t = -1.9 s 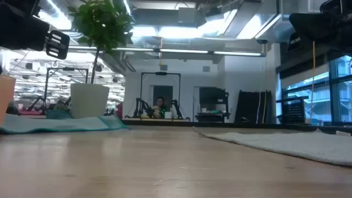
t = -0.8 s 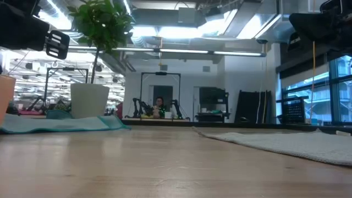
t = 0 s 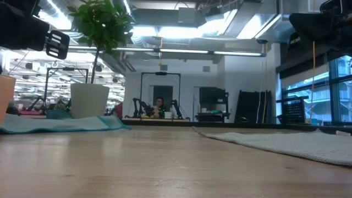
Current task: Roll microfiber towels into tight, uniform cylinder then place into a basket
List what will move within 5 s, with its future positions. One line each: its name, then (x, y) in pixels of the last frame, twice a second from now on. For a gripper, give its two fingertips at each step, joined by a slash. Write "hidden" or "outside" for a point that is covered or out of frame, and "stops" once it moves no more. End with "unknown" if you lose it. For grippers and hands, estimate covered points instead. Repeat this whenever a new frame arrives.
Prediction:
robot's left gripper: (44, 27)/(44, 27) (45, 27)/(45, 27) (85, 25)/(85, 25) (109, 12)/(109, 12) (146, 25)/(146, 25) (155, 28)/(155, 28) (171, 26)/(172, 23) (183, 67)/(183, 63) (199, 106)/(198, 105) (201, 122)/(200, 123) (199, 131)/(198, 132)
robot's right gripper: (292, 16)/(290, 17) (292, 16)/(290, 17) (292, 16)/(290, 17) (295, 13)/(294, 15) outside outside outside stops

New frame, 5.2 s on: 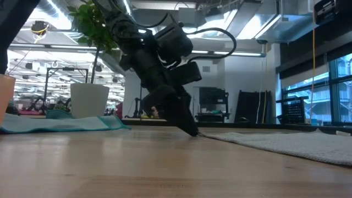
gray microfiber towel: (303, 143) (298, 143) (278, 142) (265, 141) (265, 141) (265, 141) (265, 141) (265, 141) (262, 141) (238, 122) (201, 91)
robot's left gripper: (197, 133)/(196, 134) (189, 123)/(189, 123) (167, 87)/(167, 87) (153, 85)/(153, 85) (153, 84)/(153, 84) (153, 84)/(153, 84) (153, 84)/(153, 84) (153, 84)/(153, 84) (153, 87)/(153, 87) (151, 67)/(151, 67) (160, 15)/(160, 15)
robot's right gripper: outside outside (293, 12)/(292, 15) (265, 63)/(266, 70) (253, 101)/(258, 104) (259, 123)/(264, 125) (264, 133)/(267, 133) (263, 132)/(264, 132) (258, 131)/(258, 131) (246, 97)/(246, 97) (242, 47)/(242, 47)

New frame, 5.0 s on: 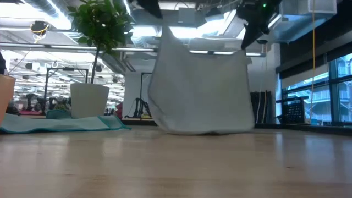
gray microfiber towel: (201, 91) (199, 77) (206, 79) (204, 79) (201, 80) (208, 96) (213, 107) (211, 114) (209, 122) (208, 125) (208, 125)
robot's left gripper: (160, 15)/(160, 15) outside outside (158, 4)/(158, 4) (152, 14)/(152, 14) (140, 23)/(140, 23) (127, 43)/(127, 43) (134, 72)/(134, 72) (142, 91)/(142, 91) (143, 97)/(143, 97) (141, 101)/(141, 101)
robot's right gripper: (242, 47)/(242, 47) (238, 21)/(238, 21) (238, 20)/(238, 20) (236, 18)/(236, 18) (250, 27)/(250, 27) (263, 52)/(263, 52) (280, 79)/(280, 79) (254, 95)/(254, 95) (247, 100)/(247, 100) (241, 106)/(241, 106) (240, 109)/(240, 109)

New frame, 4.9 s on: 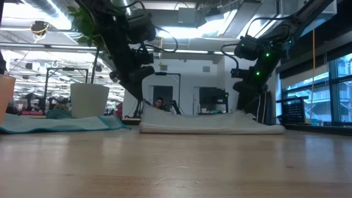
gray microfiber towel: (208, 124) (210, 128) (211, 129) (210, 130) (207, 131) (205, 131) (204, 132) (202, 133) (201, 134) (203, 134) (208, 135)
robot's left gripper: (143, 100)/(143, 100) (143, 100)/(144, 100) (152, 100)/(154, 99) (151, 129)/(152, 129) (153, 134)/(154, 134) (175, 102)/(176, 101) (160, 123)/(162, 123) (166, 133)/(166, 133) (177, 103)/(178, 102) (172, 126)/(173, 126) (174, 135)/(175, 135)
robot's right gripper: (240, 109)/(240, 109) (238, 108)/(240, 107) (235, 103)/(237, 106) (256, 123)/(257, 125) (250, 130)/(253, 130) (241, 113)/(242, 116) (263, 129)/(264, 132) (250, 128)/(252, 129) (251, 116)/(253, 118) (263, 130)/(266, 132) (252, 128)/(256, 129)

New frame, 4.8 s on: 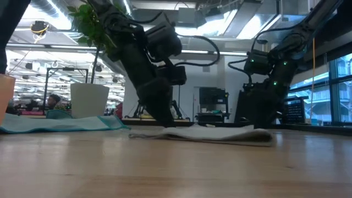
gray microfiber towel: (206, 135) (211, 136) (213, 136) (213, 136) (211, 136) (201, 135) (197, 135) (202, 128) (206, 121) (211, 119) (219, 120)
robot's left gripper: (174, 134)/(174, 134) (175, 126)/(176, 126) (175, 89)/(175, 88) (167, 82)/(167, 81) (154, 77)/(153, 75) stops
robot's right gripper: (255, 130)/(259, 131) (247, 118)/(250, 119) (278, 70)/(264, 77) (292, 96)/(270, 99) (301, 135)/(272, 134) (279, 152)/(257, 148) (260, 149)/(259, 149) (237, 117)/(237, 117) (219, 98)/(219, 98) (218, 102)/(218, 102) (233, 104)/(233, 104)

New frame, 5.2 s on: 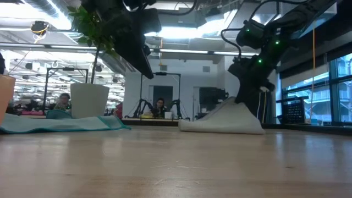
gray microfiber towel: (223, 120) (223, 124) (222, 127) (222, 128) (223, 129) (224, 129) (224, 129) (226, 131) stops
robot's left gripper: (152, 77)/(151, 76) (154, 76)/(153, 75) (181, 92)/(181, 91) (186, 121)/(187, 122) (180, 127)/(181, 128) (188, 109)/(189, 109) (187, 122)/(188, 123) (179, 132)/(179, 132) (184, 114)/(185, 113) (176, 108)/(176, 106) (171, 118)/(172, 117)
robot's right gripper: (237, 103)/(237, 103) (238, 106)/(242, 107) (243, 104)/(247, 109) (251, 122)/(255, 125) (258, 131)/(258, 133) (263, 121)/(259, 125) (249, 90)/(246, 94) (261, 80)/(259, 85) (269, 75)/(264, 80) (268, 88)/(262, 92) (256, 112)/(252, 111)

